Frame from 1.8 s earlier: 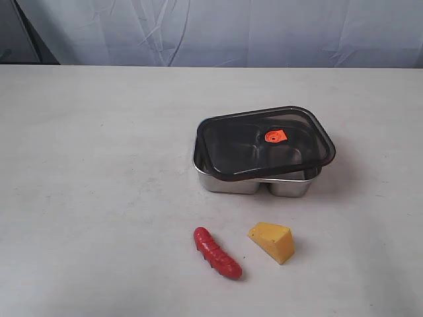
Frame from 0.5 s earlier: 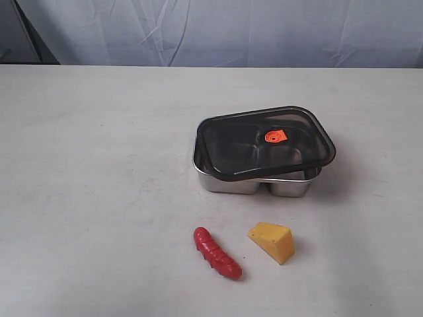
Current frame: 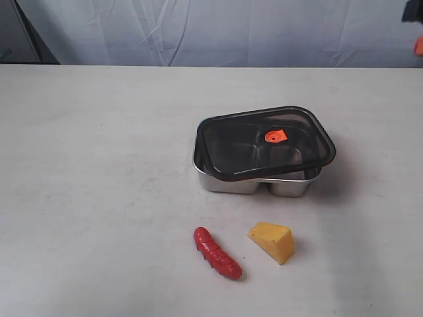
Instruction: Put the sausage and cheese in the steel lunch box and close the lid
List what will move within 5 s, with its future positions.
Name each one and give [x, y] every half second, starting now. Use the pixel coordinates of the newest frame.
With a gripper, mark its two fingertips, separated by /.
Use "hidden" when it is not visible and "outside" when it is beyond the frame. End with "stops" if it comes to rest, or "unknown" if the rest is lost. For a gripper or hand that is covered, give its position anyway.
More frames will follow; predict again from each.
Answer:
dark translucent lid with orange valve: [265, 143] [265, 143] [265, 143] [265, 143] [265, 143] [265, 143] [265, 143] [264, 144] [263, 138] [263, 133] [263, 133]
robot's right gripper: [413, 50]/[419, 52] [333, 112]/[360, 122] [348, 122]/[367, 140] [334, 136]/[347, 154] [326, 135]/[337, 153] [319, 137]/[331, 154] [319, 142]/[330, 158] [322, 148]/[326, 154] [326, 137]/[328, 141] [324, 127]/[326, 130] [324, 127]/[326, 130]

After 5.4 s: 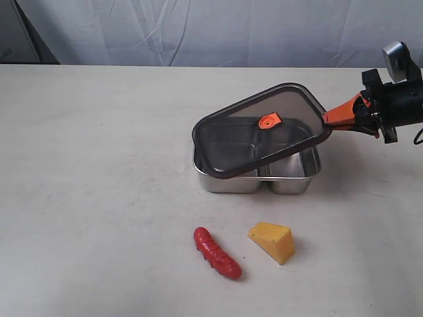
dark translucent lid with orange valve: [262, 131] [264, 110] [272, 44] [227, 56] [285, 68] [344, 80] [393, 100] [403, 153] [388, 185] [378, 217] [373, 225]
robot's right gripper: [323, 122]/[325, 125] [326, 104]/[328, 106] [340, 35]/[342, 38] [290, 24]/[293, 25] outside [417, 13]/[422, 8] outside outside [404, 202]/[407, 197] [392, 254]/[395, 250] [364, 259]/[365, 256]

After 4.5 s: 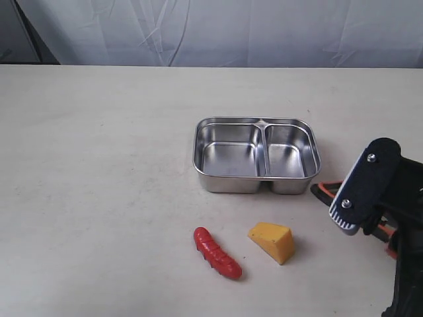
dark translucent lid with orange valve: [378, 217] [373, 225] [368, 233] [367, 241] stops
robot's right gripper: [392, 254]/[395, 250] [364, 259]/[365, 256] [358, 268]/[358, 267] [335, 265]/[335, 265] [280, 249]/[300, 227] [270, 259]/[299, 226] [263, 250]/[293, 224] [244, 244]/[272, 219] [210, 253]/[235, 228] [202, 262]/[227, 236] [198, 261]/[222, 238]

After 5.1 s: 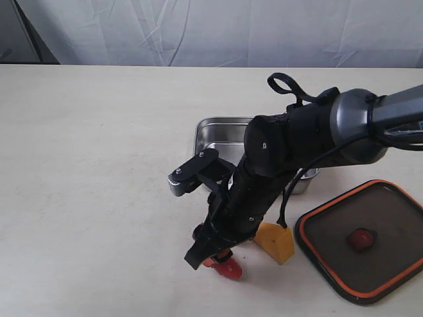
red sausage: [217, 254] [217, 253] [209, 255] [198, 168] [215, 140] [225, 150] [216, 160] stops
robot's right gripper: [198, 263]/[223, 239] [204, 270]/[224, 250] [201, 279]/[215, 262] [172, 183]/[188, 167] [221, 143]/[238, 133] [218, 152]/[234, 142] [228, 140]/[250, 126] [257, 189]/[284, 172] [260, 248]/[288, 226] [254, 256]/[281, 235] [263, 250]/[288, 227]

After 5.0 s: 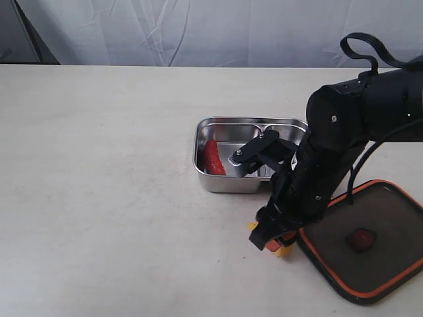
yellow cheese wedge: [272, 238] [271, 239] [270, 239] [269, 240] [257, 210] [260, 146] [287, 136] [287, 164] stops
robot's right gripper: [263, 250]/[288, 227] [263, 239]/[287, 215] [266, 250]/[287, 225] [266, 257]/[287, 232] [258, 251]/[274, 234] [257, 136]/[278, 123] [281, 151]/[302, 142] [289, 151]/[316, 142] [392, 155]/outside [412, 223]/outside outside

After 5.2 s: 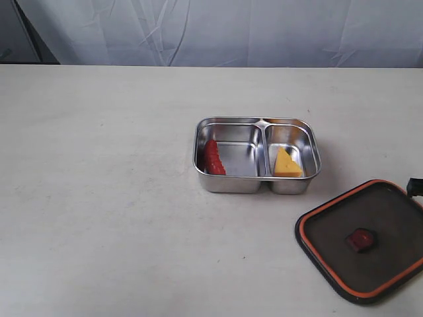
dark translucent lid with orange valve: [367, 241] [367, 241] [371, 239] [378, 236] [371, 207] [347, 163] [310, 148] [265, 152] [256, 155] [255, 151] [248, 150]
robot's left gripper: outside outside outside outside outside [6, 146]/[6, 146] [86, 119]/[95, 121] [161, 142]/[174, 147] [191, 148]/[207, 153] [212, 154]/[232, 159] [224, 150]/[236, 152]
robot's right gripper: outside outside outside outside outside [406, 144]/[409, 145] [373, 127]/[376, 128] [315, 119]/[317, 119] [305, 118]/[308, 118] [304, 114]/[306, 114] [283, 114]/[285, 114]

